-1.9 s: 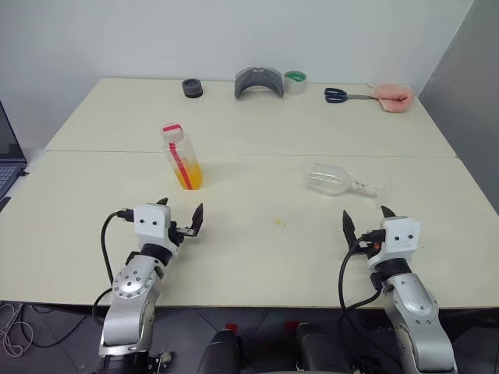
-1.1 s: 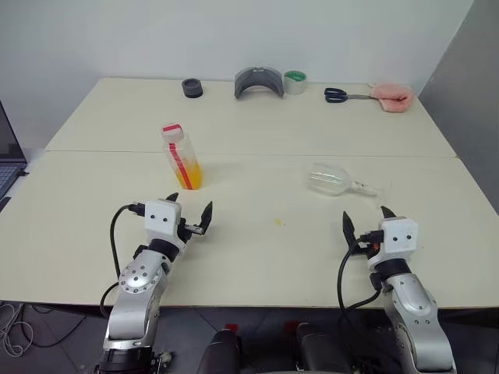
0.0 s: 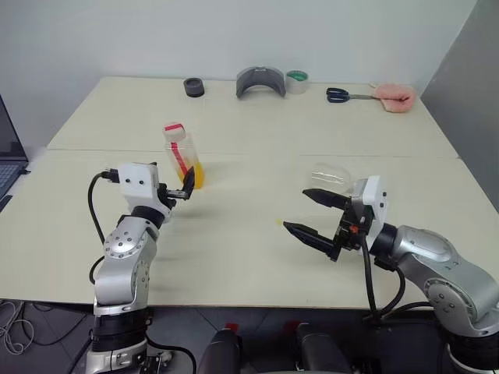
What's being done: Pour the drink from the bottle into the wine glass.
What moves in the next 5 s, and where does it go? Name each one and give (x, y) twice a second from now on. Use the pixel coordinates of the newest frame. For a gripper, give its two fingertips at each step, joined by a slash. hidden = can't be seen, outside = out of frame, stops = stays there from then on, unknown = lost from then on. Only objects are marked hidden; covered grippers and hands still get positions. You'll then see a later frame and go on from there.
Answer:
clear bottle of orange drink: (183, 160) (183, 160) (183, 160) (183, 160) (183, 160) (186, 160) (225, 173) (264, 186) (297, 198) stops
bottle cap with red stripe: (172, 132) (172, 132) (172, 132) (172, 132) (172, 132) (179, 132) (222, 146) (265, 159) (302, 171) stops
left gripper: (155, 162)/(193, 166) (162, 152)/(198, 155) (165, 145)/(201, 147) (167, 139)/(203, 141) (169, 139)/(205, 141) (172, 140)/(196, 140) (221, 154)/(240, 159) (270, 167)/(283, 178) (310, 179)/(320, 193) (310, 180)/(319, 195) (310, 182)/(318, 197)
right gripper: (283, 223)/(302, 191) (277, 220)/(295, 185) (274, 215)/(294, 182) (274, 212)/(294, 180) (274, 211)/(295, 180) (274, 211)/(295, 180) (276, 202)/(298, 171) (277, 193)/(301, 163) (278, 182)/(304, 155) (281, 181)/(299, 157) (284, 181)/(294, 158)

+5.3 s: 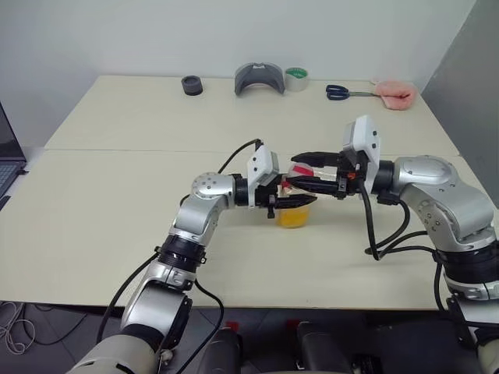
clear bottle of orange drink: (296, 199) (293, 196) (292, 194) (292, 193) (291, 192) (290, 192) (288, 191) stops
bottle cap with red stripe: (301, 173) (298, 170) (297, 167) (297, 167) (296, 167) (295, 167) (293, 165) stops
left gripper: (310, 182)/(317, 198) (306, 179)/(314, 194) (304, 176)/(314, 190) (305, 175)/(314, 190) (304, 175)/(313, 190) (302, 175)/(311, 189) (300, 173)/(309, 188) (299, 173)/(308, 188) (299, 174)/(307, 189) (299, 176)/(306, 192) (298, 177)/(305, 194)
right gripper: (286, 180)/(291, 159) (284, 173)/(307, 151) (283, 166)/(316, 146) (279, 161)/(306, 147) (282, 161)/(303, 144) (286, 163)/(309, 136) (277, 174)/(310, 151) (275, 163)/(303, 148) (274, 165)/(296, 148) (273, 175)/(294, 148) (271, 181)/(293, 147)

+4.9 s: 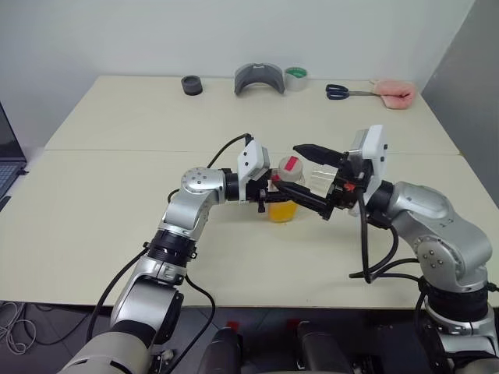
right gripper: (273, 182)/(293, 147) (270, 174)/(294, 143) (274, 168)/(300, 139) (279, 172)/(304, 142) (278, 173)/(303, 142) (270, 167)/(296, 138) (274, 170)/(300, 139) (281, 174)/(306, 145) (271, 177)/(296, 144) (266, 172)/(292, 142) (269, 168)/(295, 140)

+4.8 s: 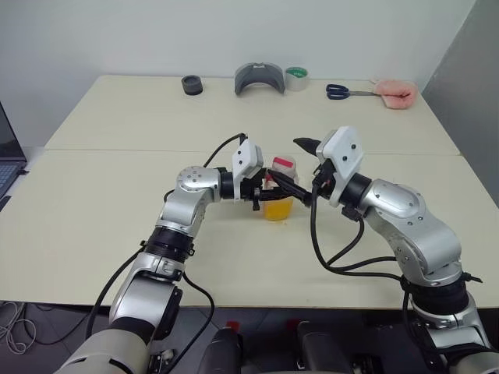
clear bottle of orange drink: (280, 191) (280, 191) (281, 191) (281, 191) (281, 191) (281, 191) (281, 191) (282, 190) (283, 190) (279, 188) (258, 174)
bottle cap with red stripe: (284, 166) (284, 166) (285, 166) (285, 166) (285, 166) (285, 166) (287, 165) (289, 161) (292, 158) (356, 201) (379, 233)
left gripper: (293, 175)/(299, 191) (293, 175)/(299, 191) (294, 175)/(300, 191) (294, 175)/(300, 191) (294, 175)/(300, 191) (294, 175)/(300, 191) (294, 175)/(301, 191) (295, 175)/(302, 190) (296, 175)/(302, 190) (291, 172)/(298, 188) (264, 155)/(277, 169)
right gripper: (267, 169)/(293, 140) (272, 168)/(299, 140) (274, 170)/(300, 143) (277, 171)/(303, 144) (278, 173)/(303, 147) (275, 176)/(301, 148) (273, 175)/(296, 147) (277, 169)/(294, 146) (280, 162)/(292, 145) (344, 201)/(360, 191) (361, 222)/(388, 207)

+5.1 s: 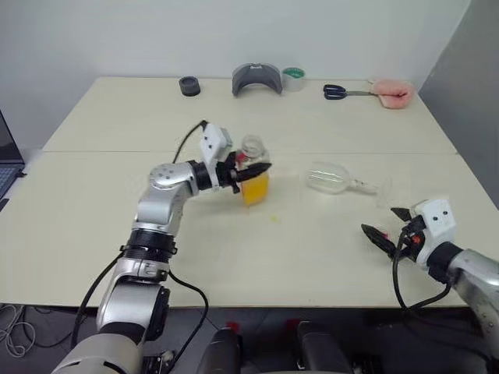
clear bottle of orange drink: (253, 171) (190, 148) (174, 146) (170, 148) (168, 148) (169, 148) (170, 148) (169, 148) (166, 149) (165, 150) (160, 151)
bottle cap with red stripe: (380, 238) hidden hidden hidden hidden hidden hidden hidden hidden hidden (370, 231)
clear wine glass: (343, 182) (343, 182) (343, 182) (343, 182) (343, 182) (343, 182) (343, 182) (342, 181) (338, 179) (301, 128) (294, 136)
left gripper: (258, 151)/(272, 164) (183, 128)/(205, 134) (163, 129)/(191, 134) (159, 141)/(195, 147) (174, 160)/(205, 170) (212, 179)/(235, 199) (253, 196)/(265, 227) (266, 197)/(276, 229) (274, 195)/(284, 228) (265, 189)/(278, 220) (252, 186)/(267, 214)
right gripper: (361, 224)/(391, 208) (259, 202)/(280, 173) (229, 193)/(249, 162) (232, 196)/(252, 166) (259, 201)/(279, 172) (306, 197)/(324, 171) (345, 195)/(363, 171) (347, 193)/(355, 174) (344, 187)/(349, 174) (305, 144)/(312, 140) (290, 151)/(299, 150)

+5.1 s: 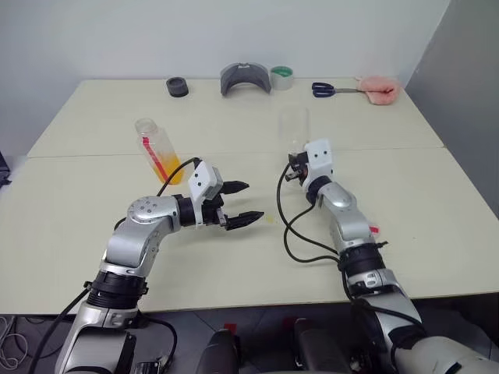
clear wine glass: (295, 141) (284, 151) (257, 152) (250, 153) (250, 153) (250, 153) (252, 153) (260, 153) stops
left gripper: (249, 185)/(264, 213) (235, 180)/(252, 205) (212, 166)/(234, 190) (202, 157)/(227, 180) (200, 151)/(227, 174) (194, 154)/(224, 175) (164, 185)/(198, 195) (138, 180)/(173, 187) (145, 159)/(178, 169) (151, 147)/(183, 156) (154, 141)/(185, 150)
right gripper: (289, 156)/(298, 154) (276, 165)/(285, 163) (249, 166)/(259, 163) (242, 169)/(256, 163) (234, 179)/(263, 163) (244, 190)/(267, 173) (262, 221)/(280, 194) (257, 227)/(272, 193) (253, 232)/(269, 196) (251, 227)/(266, 190) (248, 224)/(264, 187)

